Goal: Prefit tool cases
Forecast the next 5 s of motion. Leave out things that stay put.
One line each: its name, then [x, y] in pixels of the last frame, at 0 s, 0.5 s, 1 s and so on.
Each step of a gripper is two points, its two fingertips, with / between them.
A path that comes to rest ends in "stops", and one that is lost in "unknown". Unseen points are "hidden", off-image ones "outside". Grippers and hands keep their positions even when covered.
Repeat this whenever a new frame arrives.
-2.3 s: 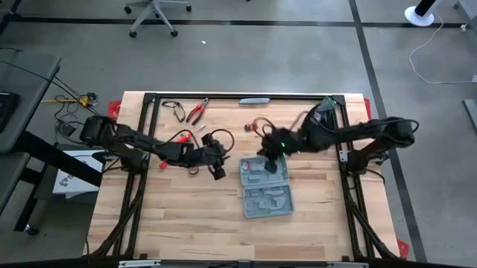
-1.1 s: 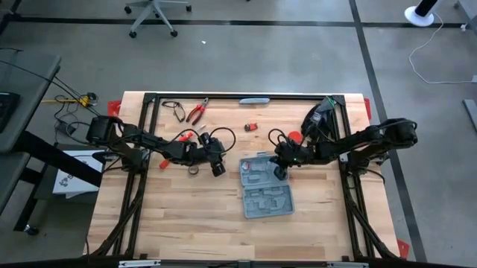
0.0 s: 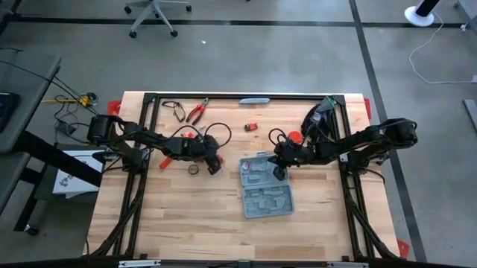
open blue-gray tool case: [266, 186] [266, 186] [266, 186] [266, 186] [266, 186] [266, 186] [267, 186] [271, 192] [277, 201] stops
short red-handled bit driver: [217, 158] [217, 162] [217, 163] [219, 163] [220, 164] [222, 164] [222, 163] [225, 162] [230, 160] stops
robot's left gripper: [218, 152]/[220, 156] [222, 155]/[223, 159] [218, 157]/[220, 161] [216, 158]/[218, 162] [219, 160]/[220, 164] [219, 160]/[221, 164] [220, 162]/[221, 164] [221, 161]/[222, 163] [228, 157]/[228, 159] stops
robot's right gripper: [268, 159]/[268, 159] [264, 162]/[264, 162] [244, 169]/[244, 169] [232, 167]/[232, 164] [230, 164]/[230, 160] [230, 164]/[229, 159] [230, 163]/[230, 158] [239, 164]/[240, 160] [235, 163]/[236, 159] stops

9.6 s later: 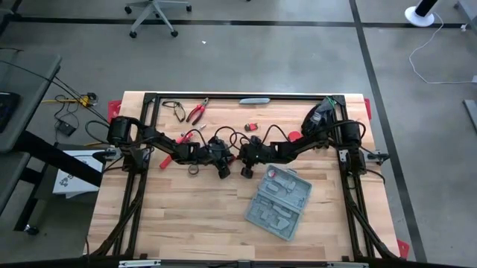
robot's right gripper: [238, 158]/[238, 158] [239, 162]/[239, 162] [238, 162]/[238, 162] [236, 159]/[236, 159] [235, 159]/[235, 159] [238, 161]/[238, 161] [237, 160]/[237, 160] [237, 162]/[237, 162] [235, 162]/[235, 162] [239, 165]/[239, 165] [266, 173]/[266, 173]

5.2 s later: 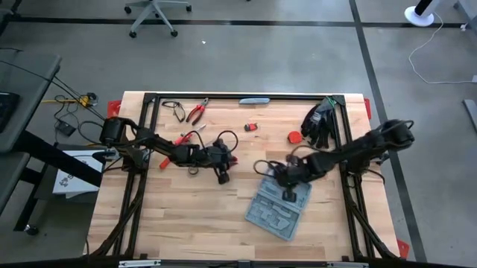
open blue-gray tool case: [279, 203] [273, 188] [267, 173] [265, 170] [264, 170] [263, 168] stops
robot's left gripper: [238, 161]/[238, 163] [244, 160]/[245, 162] [238, 162]/[239, 164] [238, 168]/[239, 170] [236, 172]/[236, 174] [235, 177]/[235, 179] [237, 178]/[237, 180] [234, 165]/[235, 167] [233, 156]/[234, 159] [228, 155]/[232, 162] [229, 158]/[233, 165]
robot's right gripper: [281, 182]/[281, 182] [277, 172]/[277, 172] [272, 159]/[272, 159] [281, 157]/[281, 157] [281, 159]/[281, 159] [276, 154]/[276, 154] [269, 149]/[269, 149] [276, 150]/[276, 150] [289, 151]/[289, 151] [289, 153]/[289, 153] [286, 154]/[286, 154]

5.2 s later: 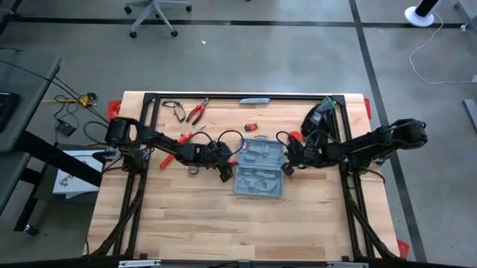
robot's left gripper: [229, 158]/[233, 165] [228, 153]/[232, 160] [226, 144]/[230, 151] [227, 137]/[232, 144] [233, 145]/[236, 153] [233, 145]/[236, 152] [232, 142]/[234, 149] [230, 146]/[231, 153] [230, 153]/[230, 160] [228, 155]/[228, 159] [223, 165]/[223, 167]

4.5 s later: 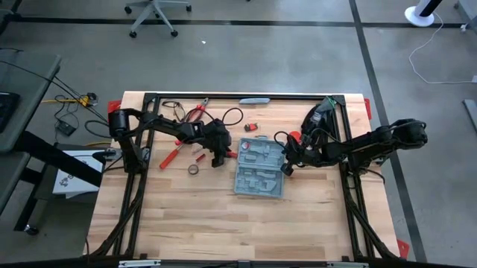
short red-handled bit driver: [230, 154] [226, 162] [217, 165] stops
robot's left gripper: [228, 155]/[228, 159] [223, 165]/[223, 167] [217, 165]/[217, 167] [215, 162]/[215, 165] [215, 160]/[216, 163] [215, 156]/[217, 162] [217, 153]/[218, 161] [219, 154]/[221, 161] [214, 161]/[216, 168] stops

